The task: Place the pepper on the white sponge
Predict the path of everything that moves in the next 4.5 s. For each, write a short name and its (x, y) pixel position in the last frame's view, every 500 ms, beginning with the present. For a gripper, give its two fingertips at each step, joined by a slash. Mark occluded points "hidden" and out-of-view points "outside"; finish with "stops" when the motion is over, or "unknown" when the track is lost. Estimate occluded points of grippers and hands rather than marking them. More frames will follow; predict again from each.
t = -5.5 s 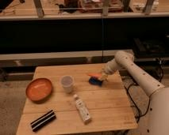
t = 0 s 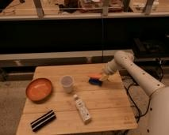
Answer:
orange pepper: (96, 76) (96, 76) (96, 77) (96, 77) (96, 77) (96, 77) (96, 78) (96, 78) (96, 79) (96, 80)
robot's right gripper: (98, 78)/(97, 73) (98, 78)/(97, 73) (98, 78)/(97, 73) (98, 78)/(97, 74) (98, 78)/(97, 74) (98, 78)/(97, 74) (98, 78)/(97, 74) (98, 79)/(97, 74) (99, 84)/(97, 71) (98, 85)/(98, 71)

